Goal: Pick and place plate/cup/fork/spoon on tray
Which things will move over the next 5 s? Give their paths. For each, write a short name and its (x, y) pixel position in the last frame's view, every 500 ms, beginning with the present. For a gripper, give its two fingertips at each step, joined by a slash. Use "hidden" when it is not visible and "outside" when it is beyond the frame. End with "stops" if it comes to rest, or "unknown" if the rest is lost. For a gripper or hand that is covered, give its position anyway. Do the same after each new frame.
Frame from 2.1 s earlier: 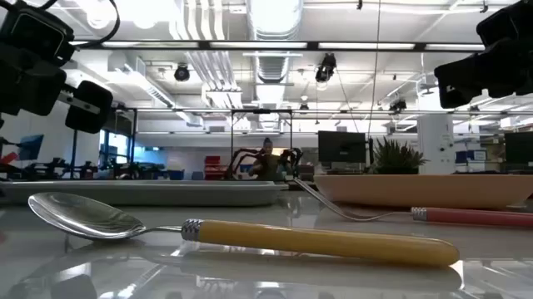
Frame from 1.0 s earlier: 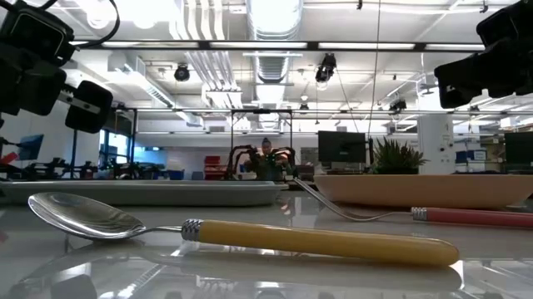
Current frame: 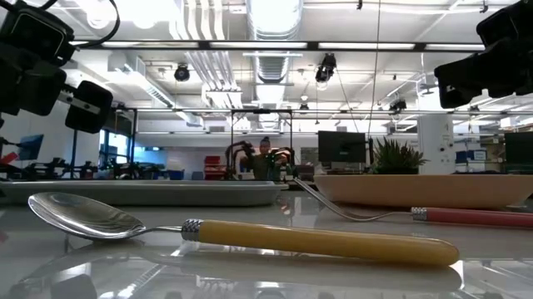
robot's left gripper: (16, 83)/(16, 83) (93, 5)/(93, 5) outside outside outside (306, 42)/(306, 42) (335, 80)/(335, 80) (340, 125)/(340, 125) (333, 138)/(336, 137) (319, 139)/(334, 135) (325, 160)/(338, 162)
robot's right gripper: (442, 82)/(442, 82) (441, 77)/(441, 77) (438, 61)/(438, 61) outside outside outside outside outside stops

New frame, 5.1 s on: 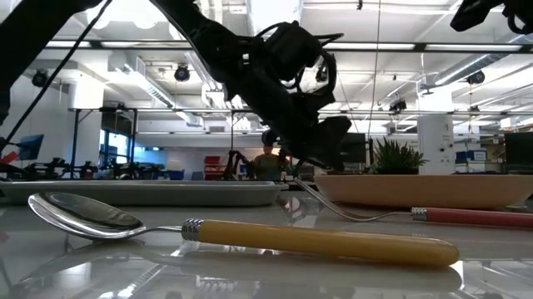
peach plate: (426, 190) (426, 190) (420, 177) (420, 182) (415, 167) (371, 88) (280, 117) (204, 145) (190, 165) (192, 172) (190, 177)
robot's left gripper: (325, 164)/(338, 165) (325, 172)/(338, 174) (317, 184)/(331, 185) (324, 183)/(329, 183) (341, 156)/(341, 156) (296, 78)/(296, 78) (191, 87)/(191, 87) (153, 130)/(153, 130) (138, 148)/(138, 148) (141, 159)/(142, 159) (140, 161)/(145, 161)

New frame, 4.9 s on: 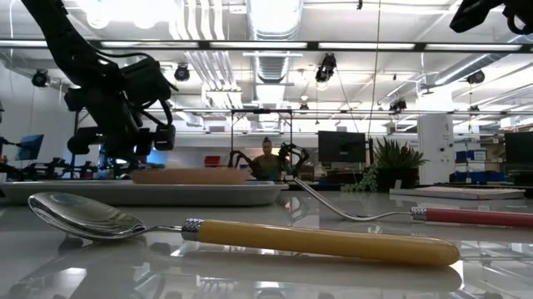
robot's left gripper: (138, 160)/(143, 160) (178, 158)/(181, 157) (200, 148)/(200, 148) (194, 183)/(194, 183) (203, 182)/(203, 182) (187, 167)/(187, 167) (204, 131)/(204, 131) (219, 98)/(219, 98) (216, 92)/(216, 92) (209, 51)/(209, 51) (207, 45)/(207, 45)
robot's right gripper: outside outside outside outside outside outside outside (427, 12)/(427, 12) (416, 18)/(416, 19) (397, 52)/(397, 52) (408, 45)/(408, 45)

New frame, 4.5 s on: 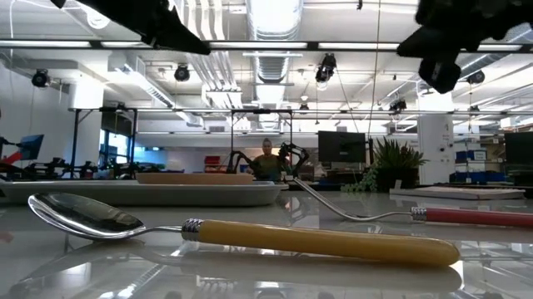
fork with pink handle: (428, 213) (428, 213) (428, 213) (428, 213) (428, 213) (428, 212) (426, 212) (390, 128) (319, 86) (255, 75) (196, 98)
robot's left gripper: (209, 51)/(209, 51) (207, 45)/(207, 45) (194, 65)/(194, 65) (181, 48)/(181, 48) (181, 19)/(181, 19) (177, 16)/(177, 16) (178, 13)/(178, 13) (178, 12)/(178, 12) (178, 1)/(178, 1) stops
robot's right gripper: (397, 52)/(397, 52) (408, 45)/(408, 45) (496, 122)/(496, 122) (492, 178)/(491, 178) (475, 163)/(454, 168) (474, 225)/(445, 218) (457, 228)/(453, 227) (387, 113)/(385, 115) (319, 84)/(318, 85) (258, 71)/(258, 72) (189, 91)/(190, 91)

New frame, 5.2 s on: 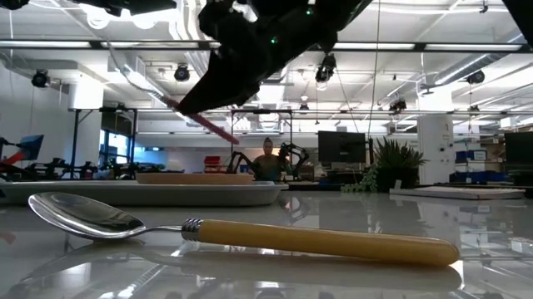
fork with pink handle: (171, 104) (169, 151) (160, 171) (152, 188) stops
robot's left gripper: (176, 4)/(176, 4) (176, 4)/(176, 4) (177, 5)/(177, 5) (177, 5)/(177, 5) (178, 7)/(178, 7) (202, 17)/(202, 17) (194, 89)/(194, 89) (173, 163)/(173, 163) (188, 171)/(185, 169) (188, 193)/(185, 195) (181, 199)/(178, 201)
robot's right gripper: (179, 103)/(180, 103) (176, 149)/(177, 149) (172, 178)/(173, 178) (170, 177)/(173, 176) (191, 123)/(192, 124) (259, 62)/(259, 62) (301, 46)/(301, 46) (309, 43)/(309, 43) (310, 48)/(310, 48) (310, 54)/(310, 54) (312, 59)/(311, 59)

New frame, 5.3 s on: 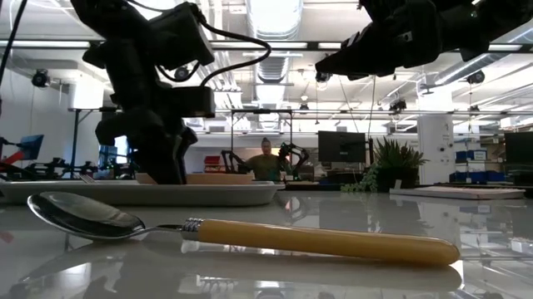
fork with pink handle: (153, 188) (161, 173) (162, 178) (164, 183) (166, 186) stops
robot's left gripper: (181, 196)/(180, 196) (182, 172)/(180, 173) (186, 176)/(185, 177) (182, 184)/(181, 185) (186, 183)/(185, 185) (187, 181)/(184, 185) (203, 139)/(200, 138) (200, 86)/(195, 77) (256, 63)/(252, 48) (199, 127)/(184, 104) (203, 157)/(178, 142)
robot's right gripper: (312, 59)/(312, 59) (312, 59)/(312, 59) (312, 59)/(312, 59) (312, 60)/(312, 60) (312, 61)/(312, 61) (312, 61)/(312, 61) (312, 60)/(312, 60) (324, 19)/(324, 19) outside outside outside

